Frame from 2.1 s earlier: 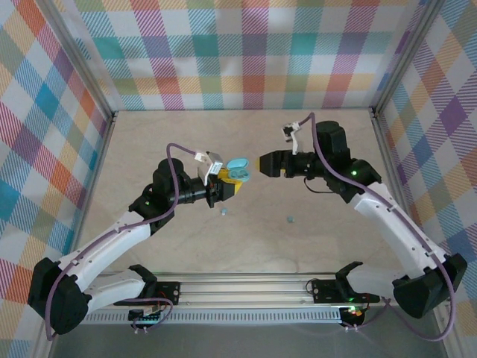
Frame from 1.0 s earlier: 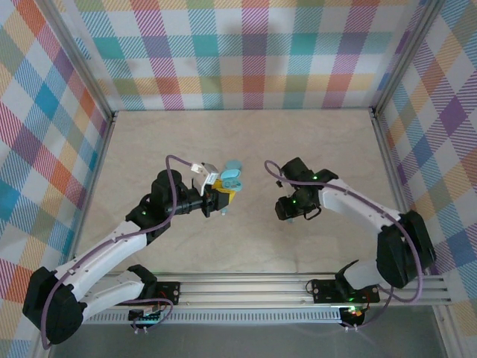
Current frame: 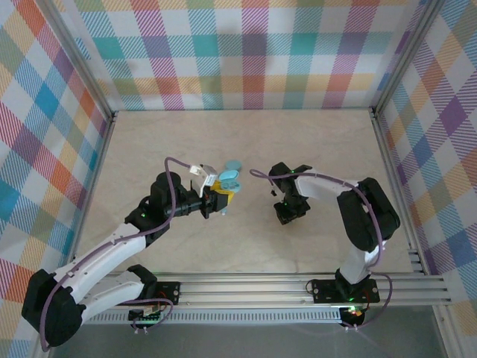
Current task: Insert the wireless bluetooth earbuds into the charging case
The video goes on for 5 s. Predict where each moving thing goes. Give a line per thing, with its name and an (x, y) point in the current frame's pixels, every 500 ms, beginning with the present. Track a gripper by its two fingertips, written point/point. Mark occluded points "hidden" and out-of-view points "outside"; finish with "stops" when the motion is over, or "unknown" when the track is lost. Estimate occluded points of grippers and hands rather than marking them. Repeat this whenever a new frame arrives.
light blue charging case: (230, 181) (229, 182) (230, 184) (234, 185) (241, 185) (243, 185) (242, 184) (241, 185) (240, 185) (239, 184) (226, 190)
light blue earbud: hidden hidden hidden (273, 196) (261, 190) (253, 189) (248, 190) (246, 189) (244, 189) (243, 189) (230, 195)
robot's left gripper: (228, 188)/(232, 193) (227, 189)/(231, 194) (227, 190)/(231, 195) (233, 192)/(236, 196) (239, 190)/(242, 195) (241, 192)/(244, 197) (240, 190)/(243, 196) (240, 190)/(242, 196) (239, 191)/(242, 197) (238, 190)/(240, 196) (228, 191)/(231, 197)
robot's right gripper: (285, 221)/(292, 218) (287, 220)/(290, 218) (278, 213)/(281, 212) (272, 190)/(274, 190) (261, 184)/(262, 184) (251, 184)/(253, 184) (249, 182)/(250, 182) (245, 184)/(246, 184) (243, 185)/(248, 184) (244, 183)/(249, 182) (248, 176)/(256, 175)

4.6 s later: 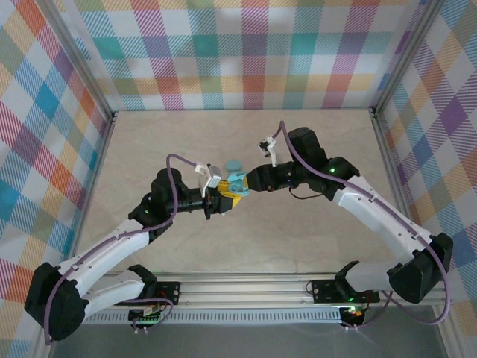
light blue charging case: (238, 184) (222, 191) (206, 198) (190, 205) stops
light blue earbud: (242, 189) (227, 196) (211, 203) (195, 210) stops
robot's left gripper: (237, 190)/(239, 196) (223, 193)/(227, 199) (202, 209)/(206, 214) (190, 213)/(195, 217) stops
robot's right gripper: (244, 182)/(250, 181) (246, 177)/(255, 176) (237, 197)/(246, 198) (223, 212)/(230, 212) (218, 212)/(229, 212) (216, 212)/(226, 212) (215, 209)/(225, 207) (215, 208)/(223, 205) (218, 210)/(225, 208) stops

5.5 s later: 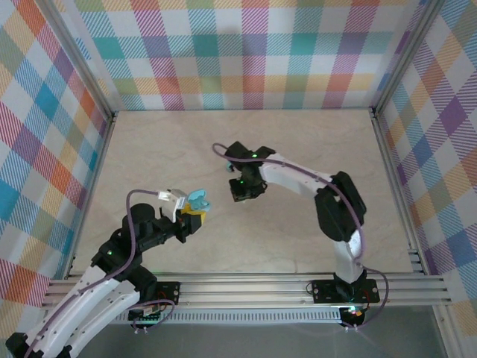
light blue charging case: (198, 201) (210, 194) (222, 188) (233, 181) (232, 182) (231, 183) (230, 183) stops
light blue earbud: (204, 204) (216, 198) (227, 192) (238, 186) hidden hidden hidden hidden hidden hidden hidden
light blue earbud: (243, 201) (242, 196) (241, 191) (239, 186) hidden hidden hidden hidden hidden hidden hidden
robot's left gripper: (198, 209)/(204, 212) (217, 195)/(222, 199) (230, 190)/(234, 194) (233, 187)/(237, 193) (232, 187)/(236, 193) (231, 188)/(236, 194) (231, 189)/(235, 194) (230, 190)/(234, 196) stops
robot's right gripper: (238, 199)/(243, 198) (262, 186)/(266, 187) (256, 174)/(259, 174) (239, 180)/(241, 180) (227, 185)/(229, 184) (226, 184)/(228, 183) (223, 185)/(226, 184) (223, 187)/(226, 185) (223, 187)/(226, 186) (222, 190)/(225, 188) (221, 191)/(226, 188)

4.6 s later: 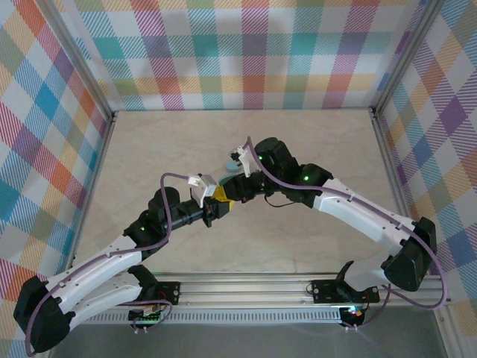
light blue charging case: (229, 186) (228, 186) (228, 186) (228, 185) (227, 184) (227, 184) (227, 185) (227, 185) (228, 188) (227, 192) (222, 193)
robot's right gripper: (222, 191)/(225, 189) (222, 191)/(227, 187) (223, 190)/(229, 186) (225, 183)/(233, 180) (230, 183)/(237, 179) (230, 190)/(234, 188) (225, 190)/(229, 189) (224, 187)/(230, 184) (235, 164)/(241, 161) (224, 178)/(230, 176) (228, 186)/(236, 184)

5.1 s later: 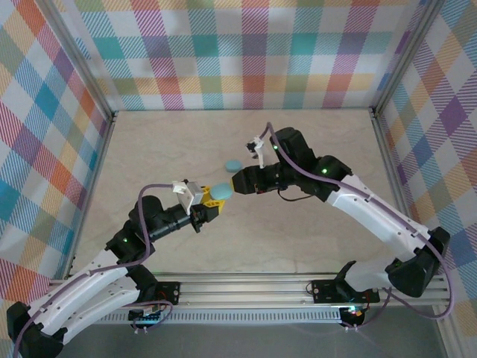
light blue charging case: (221, 192) (221, 189) (222, 184) (233, 171) (258, 163) (290, 159) (294, 163) (297, 164) stops
robot's left gripper: (218, 193)/(223, 199) (220, 190)/(224, 197) (223, 186)/(227, 192) (212, 181)/(227, 197) (193, 183)/(217, 199) (192, 186)/(216, 201) (193, 186)/(217, 200) (188, 183)/(214, 196) (166, 173)/(195, 178) (149, 176)/(177, 176) (148, 190)/(175, 190)
robot's right gripper: (231, 184)/(240, 183) (226, 183)/(234, 186) (221, 185)/(225, 189) (223, 179)/(226, 182) (264, 158)/(267, 162) (286, 156)/(289, 160) (289, 160)/(294, 164) (294, 161)/(302, 166) (303, 159)/(316, 164) (311, 168)/(336, 169) (311, 176)/(335, 174)

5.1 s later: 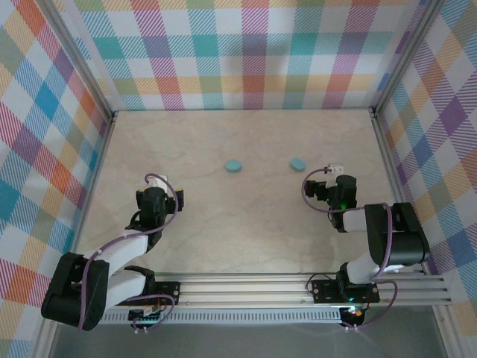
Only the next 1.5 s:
robot's left gripper: (148, 191)/(175, 190) (158, 180)/(183, 182) (154, 176)/(178, 175) (154, 176)/(179, 175)

